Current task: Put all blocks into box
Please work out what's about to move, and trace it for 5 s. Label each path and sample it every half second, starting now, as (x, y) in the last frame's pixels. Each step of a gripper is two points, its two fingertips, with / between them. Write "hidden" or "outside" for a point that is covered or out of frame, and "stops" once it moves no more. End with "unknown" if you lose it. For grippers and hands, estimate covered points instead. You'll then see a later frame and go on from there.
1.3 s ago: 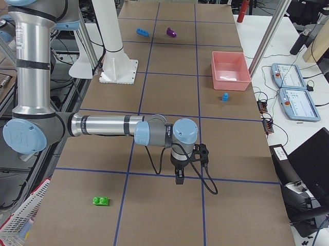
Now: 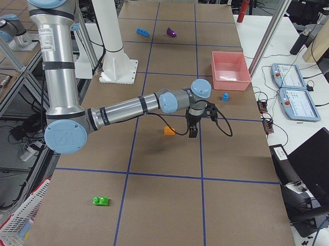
orange block: (169, 131) (169, 131) (169, 131) (169, 131) (171, 129) (179, 119) (186, 109) (196, 90) (203, 81) (207, 74) (209, 69)
robot's left gripper: outside outside outside outside outside outside (181, 5)/(177, 9) (176, 17)/(171, 20) (174, 23)/(169, 27) (173, 27)/(168, 31) (171, 30)/(166, 34)
robot's right gripper: (189, 123)/(191, 137) (182, 116)/(182, 129) (175, 121)/(174, 133) (169, 124)/(169, 136) (168, 128)/(168, 134) (175, 120)/(175, 125) (182, 108)/(182, 113) (192, 89)/(193, 94) (200, 78)/(202, 83) (203, 72)/(205, 77) (206, 69)/(207, 73)

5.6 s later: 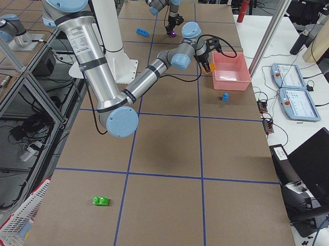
orange block: (210, 68) (217, 64) (225, 61) (233, 60) (231, 68) (229, 75) hidden hidden hidden hidden hidden
purple block: (171, 33) (170, 31) (170, 29) (171, 28) (178, 24) (185, 21) (198, 26) (213, 32) (226, 44) (232, 50) (232, 51)
robot's left gripper: (171, 33)/(167, 36) (169, 32)/(168, 34) (168, 31)/(166, 32) (169, 30)/(167, 31) (173, 27)/(171, 28) (183, 24)/(182, 25) (194, 23)/(194, 23) (211, 34)/(212, 34) (227, 49)/(229, 50) (229, 53)/(232, 54) (230, 54)/(232, 56)
robot's right gripper: (207, 67)/(209, 72) (212, 65)/(214, 69) (222, 60)/(224, 64) (230, 60)/(232, 63) (232, 62)/(233, 65) (230, 54)/(235, 62) (226, 61)/(231, 70) (224, 76)/(231, 84) (227, 86)/(233, 95) (225, 88)/(232, 97) (225, 87)/(231, 97)

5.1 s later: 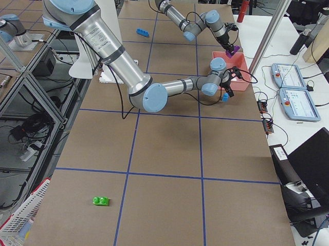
purple block: (232, 51) (229, 72) stops
small blue block: (225, 97) (225, 97) (225, 97) (225, 97) (225, 97) (226, 93) (228, 87) (228, 80) (227, 73) hidden hidden
robot's left gripper: (230, 54)/(232, 56) (228, 52)/(234, 55) (229, 50)/(235, 54) (229, 50)/(235, 53) (228, 50)/(234, 53) (218, 43)/(223, 47) (199, 31)/(201, 35) (188, 26)/(190, 31) (178, 22)/(178, 28) (168, 21)/(167, 26) (159, 26)/(157, 32)
robot's right gripper: (225, 87)/(231, 96) (224, 90)/(230, 99) (224, 91)/(229, 100) (224, 93)/(229, 101) (224, 95)/(228, 101) (227, 93)/(229, 96) (228, 86)/(230, 89) (230, 78)/(232, 82) (227, 70)/(229, 73) (230, 68)/(232, 71) (232, 59)/(234, 65)

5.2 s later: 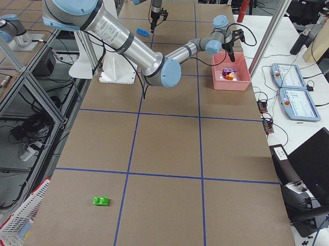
long blue block: (142, 32) (142, 32) (142, 32) (142, 32) (142, 32) (142, 32) (142, 32) (142, 32) (141, 29) (147, 27) (154, 26)
robot's left gripper: (154, 28)/(152, 34) (147, 28)/(143, 34) (145, 25)/(140, 31) (144, 26)/(139, 31) (144, 29)/(139, 34) (143, 30)/(138, 35) (143, 31)/(138, 35) (142, 33)/(140, 35) (141, 30)/(139, 32) (145, 27)/(144, 29) (152, 28)/(151, 29)
robot's right gripper: (231, 53)/(233, 62) (225, 51)/(227, 61) (220, 59)/(222, 69) (221, 64)/(224, 75) (221, 71)/(225, 83) (219, 77)/(224, 88) (213, 87)/(218, 99) (207, 102)/(213, 115) (189, 129)/(194, 144) (166, 151)/(169, 166) (143, 169)/(143, 186)

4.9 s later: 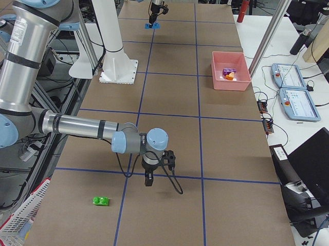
long blue block: (152, 26) (161, 26) (171, 25) (175, 25) (179, 25) (184, 26) (193, 31) (202, 36) (212, 42) (228, 50) (229, 63)
green block: (101, 201) (101, 201) (101, 201) (101, 201) (101, 201) (102, 201) (118, 194) (133, 186) (153, 175) (190, 150) (207, 127)
robot's left gripper: (151, 28)/(150, 29) (160, 28)/(159, 29) (170, 28)/(169, 28) (174, 28)/(173, 28) (177, 27)/(176, 27) (182, 29)/(181, 29) (186, 32)/(186, 32) (194, 38)/(194, 38) (211, 45)/(212, 45) (226, 53)/(228, 53) (226, 56)/(229, 55)
robot's right gripper: (147, 166)/(147, 183) (128, 179)/(128, 197) (115, 185)/(113, 203) (106, 191)/(103, 209) (104, 191)/(100, 209) (102, 195)/(100, 207) (102, 193)/(101, 200) (115, 183)/(114, 190) (154, 174)/(154, 181) (191, 147)/(191, 153) (209, 121)/(210, 127)

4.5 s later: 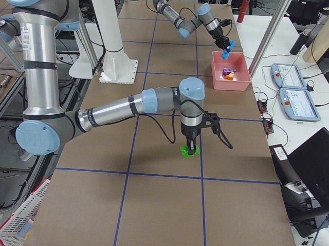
long blue block: (228, 50) (229, 62) (229, 72) (227, 75) (226, 77) stops
green block: (190, 151) (206, 128) (219, 107) (222, 89) (224, 71) (226, 59) (225, 57) (225, 55) (223, 62) (221, 68) (220, 72)
robot's left gripper: (226, 53)/(228, 53) (226, 56)/(229, 55) (223, 54)/(230, 53) (219, 44)/(227, 44) (213, 29)/(220, 30) (206, 18)/(211, 22) (200, 12)/(203, 17) (198, 11)/(200, 16) (197, 10)/(199, 16) (189, 7)/(189, 13) (184, 6)/(182, 11)
robot's right gripper: (189, 149)/(190, 155) (209, 122)/(210, 127) (222, 103)/(223, 108) (224, 77)/(225, 81) (224, 62)/(226, 66) (226, 57)/(227, 60) (226, 54)/(227, 57) (225, 54)/(226, 58) (225, 49)/(227, 57) (224, 50)/(226, 59) (219, 83)/(224, 93)

